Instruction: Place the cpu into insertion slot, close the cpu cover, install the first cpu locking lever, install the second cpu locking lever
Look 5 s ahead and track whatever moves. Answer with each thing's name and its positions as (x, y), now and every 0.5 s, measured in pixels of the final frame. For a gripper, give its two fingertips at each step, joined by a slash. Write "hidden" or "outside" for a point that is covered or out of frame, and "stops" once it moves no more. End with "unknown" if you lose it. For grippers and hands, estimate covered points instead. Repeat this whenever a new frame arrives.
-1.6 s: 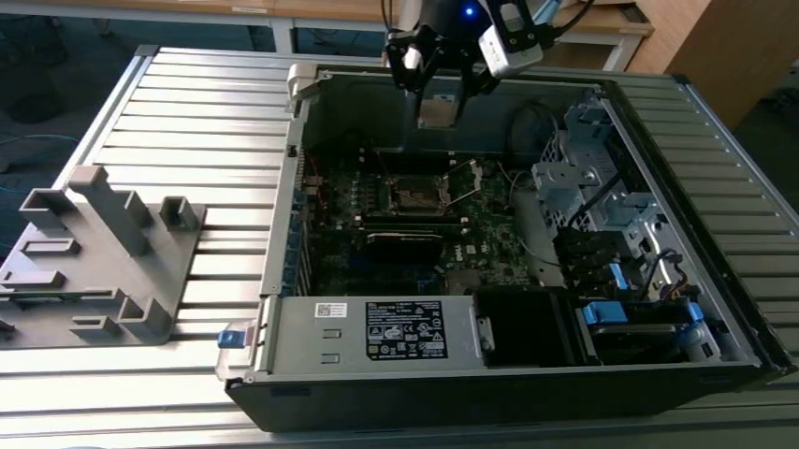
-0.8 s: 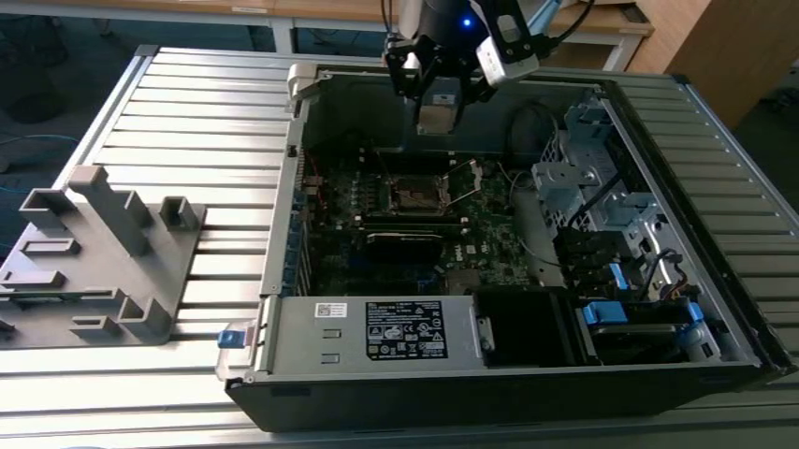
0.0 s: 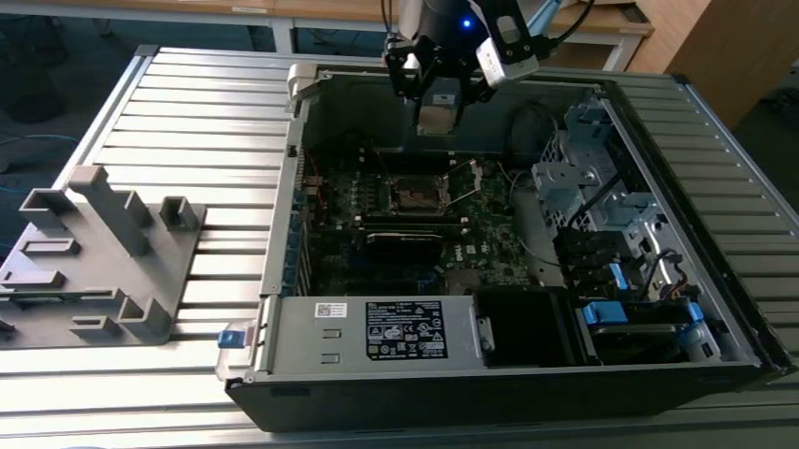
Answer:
square silver CPU chip: (437, 121) (437, 121) (436, 123) (436, 125) (436, 125) (435, 127) (434, 130) (434, 135) (433, 139) stops
gripper: (452, 124)/(419, 123) (452, 124)/(419, 123) (452, 127)/(418, 126) (451, 128)/(418, 127) (451, 128)/(418, 127) (451, 129)/(418, 129) (450, 133)/(417, 132) (449, 138)/(417, 137) stops

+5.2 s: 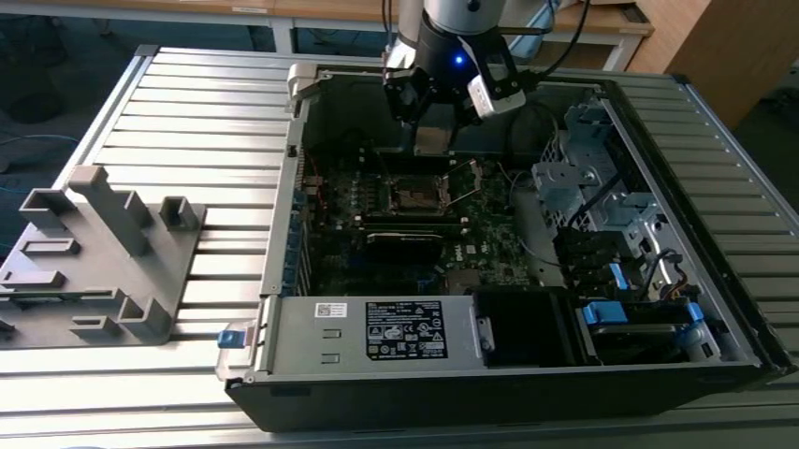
square silver CPU chip: (432, 141) (432, 144) (432, 147) (432, 151) (431, 153) (431, 155) (430, 159) (429, 163) (427, 169) stops
gripper: (448, 143)/(416, 143) (448, 145)/(416, 144) (447, 148)/(416, 147) (448, 153)/(416, 153) (448, 154)/(416, 154) (448, 157)/(416, 157) (447, 161)/(416, 161) (446, 165)/(415, 165) (445, 170)/(414, 169) stops

